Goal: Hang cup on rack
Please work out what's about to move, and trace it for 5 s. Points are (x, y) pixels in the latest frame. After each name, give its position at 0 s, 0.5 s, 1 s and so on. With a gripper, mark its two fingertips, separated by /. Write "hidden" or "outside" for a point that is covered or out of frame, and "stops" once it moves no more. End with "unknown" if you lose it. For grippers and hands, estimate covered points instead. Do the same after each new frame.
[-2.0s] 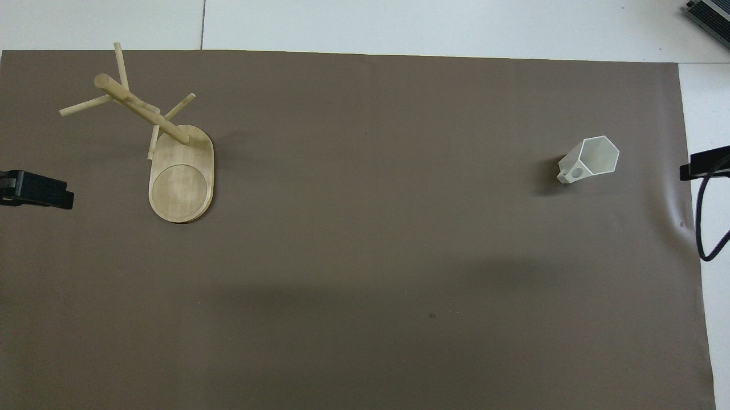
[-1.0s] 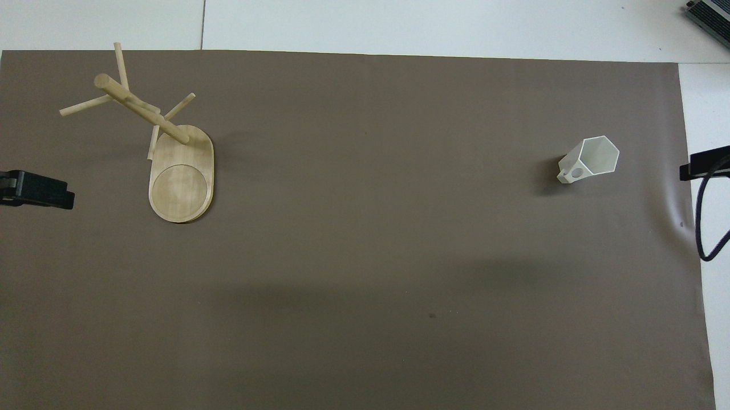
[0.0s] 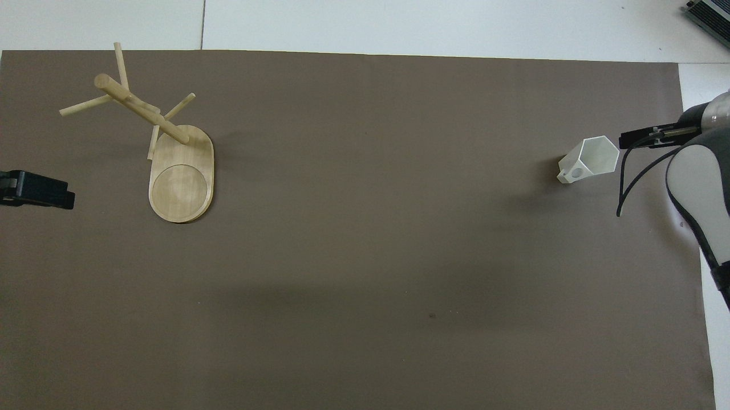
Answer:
white faceted cup: (590, 159) (590, 159) (590, 159) (590, 159) (591, 157) (590, 155) (582, 151) (561, 144) (517, 115) (439, 94) (378, 97)
robot's left gripper: (68, 200)/outside (68, 200)/outside (68, 200)/outside (68, 200)/outside (68, 200)/outside (68, 199)/outside (67, 197)/outside (67, 195)/outside (70, 194)/(1, 192) (84, 190)/(17, 196) (138, 171)/(85, 203)
robot's right gripper: (661, 138)/(615, 144) (644, 141)/(601, 150) (644, 139)/(604, 156) (630, 139)/(598, 153) (620, 142)/(602, 151) (610, 145)/(606, 146) (602, 145)/(600, 146) (582, 143)/(581, 143) (540, 121)/(538, 120) (464, 98)/(463, 97) (402, 107)/(401, 105)

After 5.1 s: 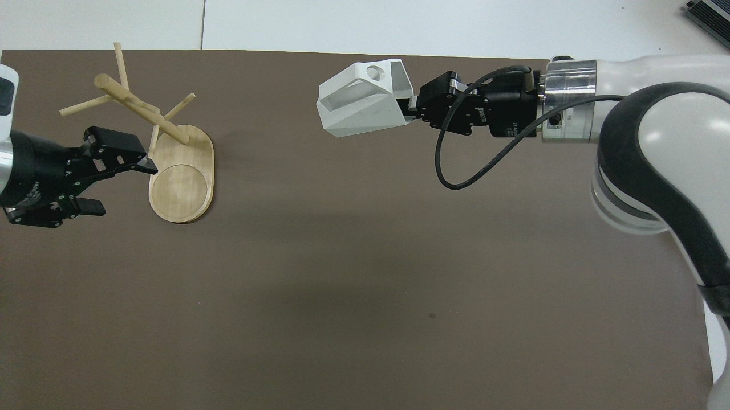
white faceted cup: (366, 99) (333, 102) (306, 106) (301, 109) (301, 109) (301, 109) (301, 111) (302, 112) (302, 112) (302, 113) (304, 118)
robot's left gripper: (150, 167)/(102, 205) (192, 137)/(172, 197) (213, 107)/(216, 173) (238, 90)/(252, 153) (262, 93)/(280, 154) (269, 93)/(288, 154) (276, 96)/(295, 157) (278, 102)/(293, 149) (278, 100)/(292, 147) (278, 100)/(291, 148) (281, 109)/(291, 157)
robot's right gripper: (394, 110)/(393, 108) (361, 109)/(359, 107) (337, 115)/(335, 114) (333, 120)/(331, 119) stops

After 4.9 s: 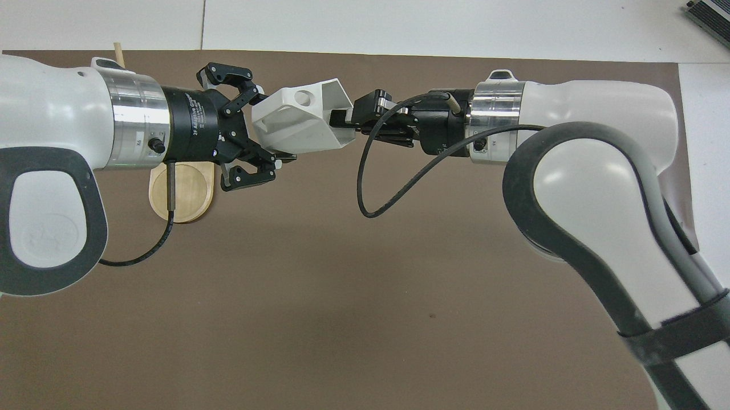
white faceted cup: (303, 117) (304, 122) (254, 129) (233, 149) (232, 171) (227, 166) (219, 154) (188, 122) (188, 116) (188, 121) (182, 127)
robot's left gripper: (280, 106)/(291, 154) (277, 111)/(288, 159) (232, 121)/(243, 165) (213, 135)/(220, 180) (215, 143)/(214, 187) (206, 141)/(209, 186) (178, 138)/(194, 177) (165, 133)/(193, 155) (174, 140)/(205, 149) (177, 148)/(209, 157) (172, 152)/(205, 159)
robot's right gripper: (335, 121)/(332, 118) (351, 129)/(326, 109) (374, 129)/(341, 111) (457, 118)/(415, 119) (550, 136)/(502, 147) (623, 159)/(571, 166) (690, 181)/(630, 183) (713, 192)/(654, 188) (716, 172)/(657, 168) (728, 164)/(669, 158) (721, 165)/(662, 159)

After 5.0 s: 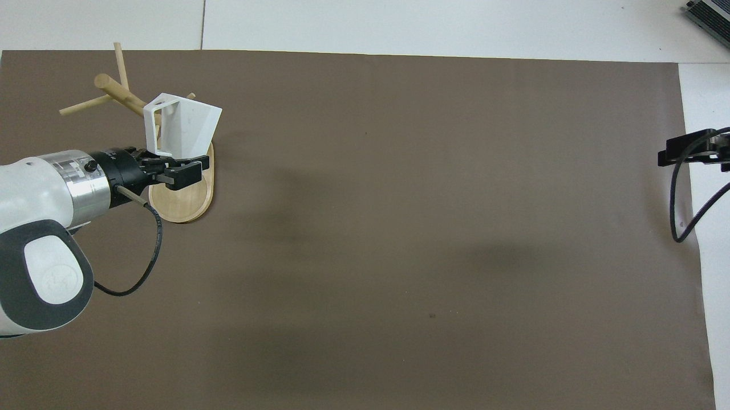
white faceted cup: (182, 128) (180, 125) (179, 124) (170, 122) (181, 124) (187, 125) (187, 125) (184, 122) (177, 121) (172, 121) (164, 120)
robot's left gripper: (172, 152)/(205, 159) (171, 150)/(203, 157) (165, 148)/(198, 154) (163, 146)/(196, 151) (177, 149)/(210, 155) (179, 147)/(212, 153) (179, 145)/(212, 150) (173, 144)/(206, 148) (170, 144)/(202, 147) (166, 143)/(198, 145) (159, 143)/(191, 144)

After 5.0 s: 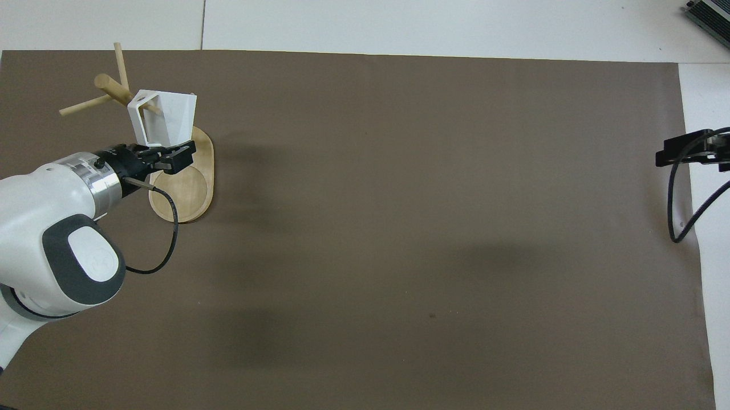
robot's left gripper: (159, 142)/(191, 144) (158, 141)/(190, 142) (158, 141)/(189, 142) (149, 138)/(190, 140) (145, 134)/(188, 136) (121, 127)/(167, 130) (124, 131)/(171, 144) (129, 136)/(174, 164) (127, 137)/(158, 183) (128, 140)/(138, 197) (122, 150)/(110, 206)

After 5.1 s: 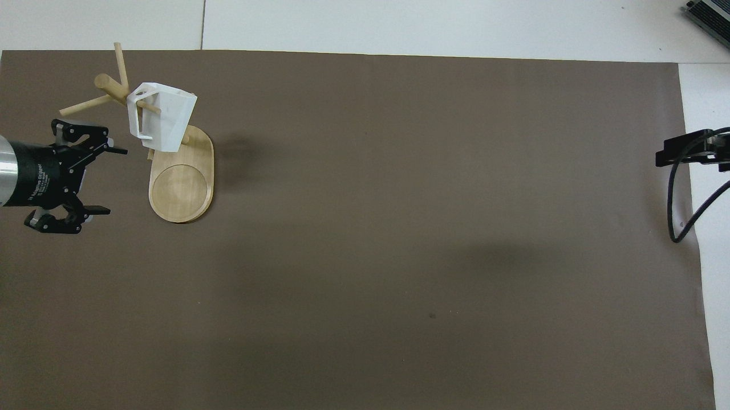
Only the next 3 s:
robot's left gripper: (121, 152)/(104, 206) (116, 162)/(73, 203) (106, 179)/(46, 203) (96, 197)/(30, 208) (88, 203)/(20, 206) (82, 203)/(13, 205) (81, 205)/(11, 206)

